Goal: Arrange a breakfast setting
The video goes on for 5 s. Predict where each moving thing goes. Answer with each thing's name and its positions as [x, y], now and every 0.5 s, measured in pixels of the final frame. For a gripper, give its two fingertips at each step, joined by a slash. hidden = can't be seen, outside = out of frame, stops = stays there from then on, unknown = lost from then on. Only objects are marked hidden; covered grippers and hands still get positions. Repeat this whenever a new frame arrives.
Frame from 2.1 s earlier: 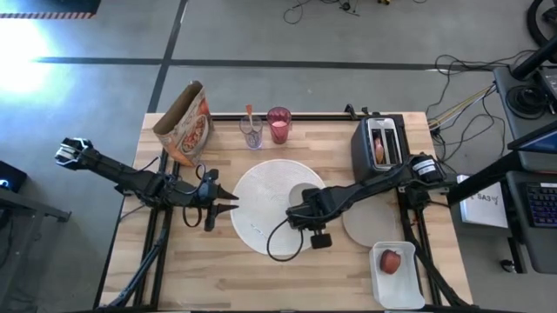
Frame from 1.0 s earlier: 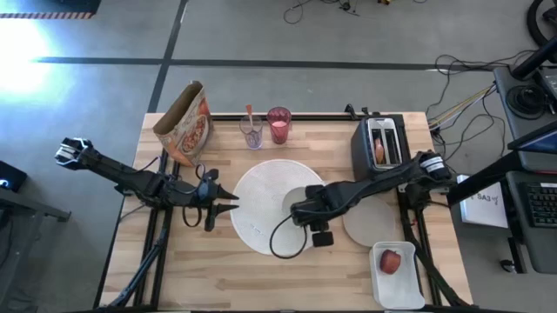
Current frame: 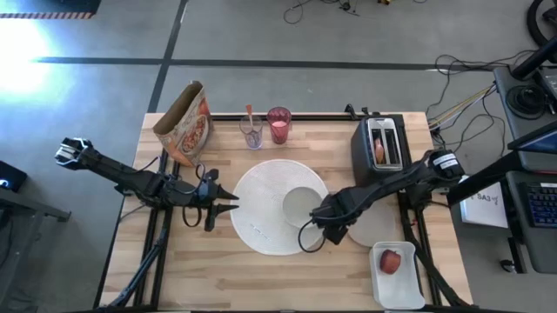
beige plate: [372, 221] [373, 220] [374, 218] [374, 217] [365, 212] [352, 207] [339, 205] [314, 222] [296, 236] [291, 238] [286, 240]
robot's left gripper: [239, 200]/[239, 206] [239, 200]/[239, 206] [239, 200]/[239, 206] [240, 199]/[240, 205] [240, 199]/[240, 205] [241, 201]/[240, 208] [241, 204]/[240, 211] [252, 209]/[250, 216] [257, 227]/[254, 234] [262, 240]/[258, 246] [265, 245]/[261, 250]
robot's right gripper: [338, 229]/[344, 220] [340, 229]/[346, 225] [342, 229]/[343, 228] [344, 234]/[344, 233] [346, 231]/[346, 230] [351, 227]/[351, 227] [348, 225]/[348, 225] [335, 235]/[335, 235] [321, 254]/[321, 254] [317, 257]/[317, 257] [314, 254]/[313, 253]

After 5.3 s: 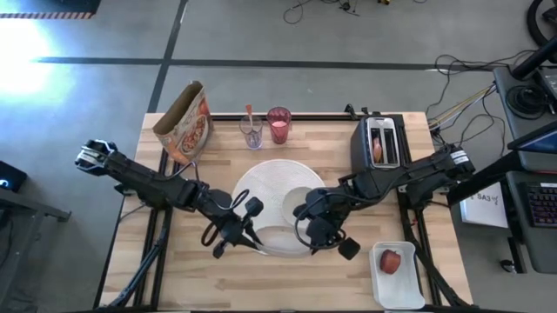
beige plate: [283, 241] [282, 240] [274, 227] [263, 210] [250, 190] [252, 203] stops
robot's left gripper: [262, 247]/[262, 248] [261, 248]/[261, 249] [260, 241]/[259, 242] [248, 205]/[247, 206] [242, 204]/[242, 205] [244, 220]/[244, 221] [244, 226]/[243, 230] [244, 221]/[243, 227] [245, 218]/[245, 224] [249, 228]/[248, 234] [255, 242]/[253, 249]
robot's right gripper: [313, 254]/[313, 253] [312, 252]/[309, 248] [315, 232]/[312, 225] [321, 205]/[320, 198] [330, 209]/[332, 202] [335, 209]/[336, 203] [334, 208]/[335, 202] [330, 208]/[331, 202] [321, 209]/[323, 203] [318, 209]/[319, 203] [303, 208]/[304, 201]

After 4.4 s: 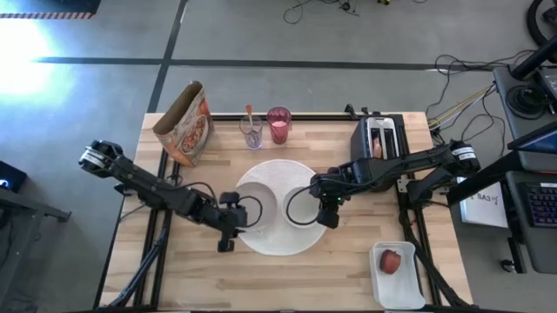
robot's left gripper: [246, 225]/[246, 231] [253, 240]/[252, 246] [258, 244]/[256, 251] [263, 234]/[262, 241] [251, 214]/[250, 221] [240, 204]/[240, 211] [241, 181]/[241, 188] [243, 146]/[242, 153] [253, 137]/[252, 143] [273, 124]/[272, 129] [277, 123]/[276, 129]
robot's right gripper: [318, 209]/[319, 203] [307, 208]/[307, 201] [292, 206]/[292, 200] [294, 208]/[295, 202] [304, 199]/[306, 193] [304, 197]/[306, 191] [305, 199]/[306, 192] [304, 195]/[305, 189] [308, 196]/[308, 189] stops

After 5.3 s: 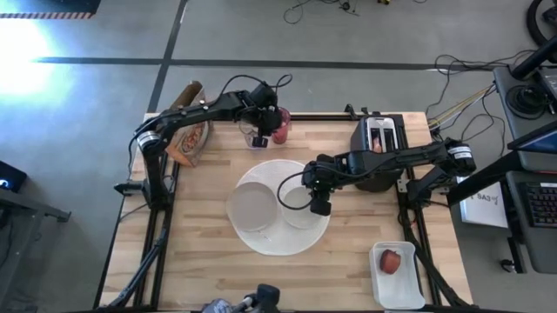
pink cup: [278, 125] [276, 122] [276, 136] [275, 151] [275, 163] stops
robot's left gripper: [277, 127]/[276, 132] [275, 130]/[275, 131] [274, 145]/[274, 145] [275, 166]/[275, 166] [272, 173]/[272, 173] [272, 172]/[271, 174] [272, 170]/[270, 173] [266, 164]/[265, 168] [233, 159]/[233, 163] [226, 165]/[228, 170] [232, 167]/[239, 174]

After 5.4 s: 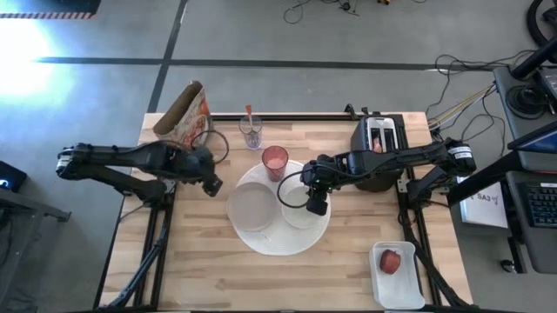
cereal box: [185, 125] [185, 125] [185, 125] [185, 125] [186, 125] [187, 124] [188, 123] [189, 121] [197, 129] [202, 147] [204, 169]
robot's left gripper: [207, 171]/[216, 179] [181, 167]/[196, 172] [174, 168]/[190, 170] [169, 164]/[186, 164] [162, 149]/[179, 149] [167, 141]/[184, 141] [176, 139]/[192, 139] [187, 137]/[188, 137] [190, 133]/[190, 133] [184, 145]/[184, 145] [179, 163]/[179, 163]

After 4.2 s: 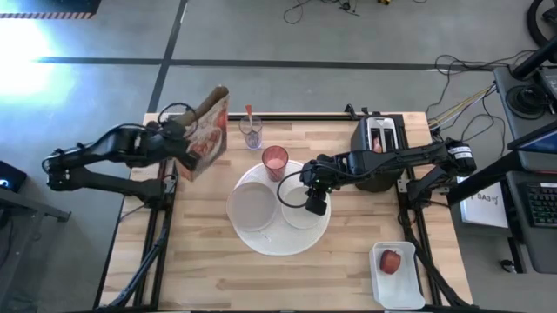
cereal box: [201, 135] [203, 156] [205, 177] [207, 198] [218, 206] [227, 211] [238, 212] [243, 217] [245, 217] [245, 217] [253, 224]
robot's left gripper: [190, 140]/[190, 140] [180, 154]/[180, 154] [181, 167]/[181, 167] [191, 191]/[191, 191] [202, 200]/[202, 200] [210, 204]/[210, 204] [220, 212]/[220, 212] [224, 212]/[224, 212] [227, 214]/[227, 214] [227, 214]/[227, 214] [231, 217]/[231, 217]
robot's right gripper: [304, 192]/[306, 186] [304, 192]/[305, 186] [303, 192]/[305, 186] [303, 192]/[305, 186] [303, 192]/[305, 186] [306, 191]/[307, 184] [332, 187]/[332, 181] [341, 188]/[340, 182] [341, 192]/[340, 186] stops

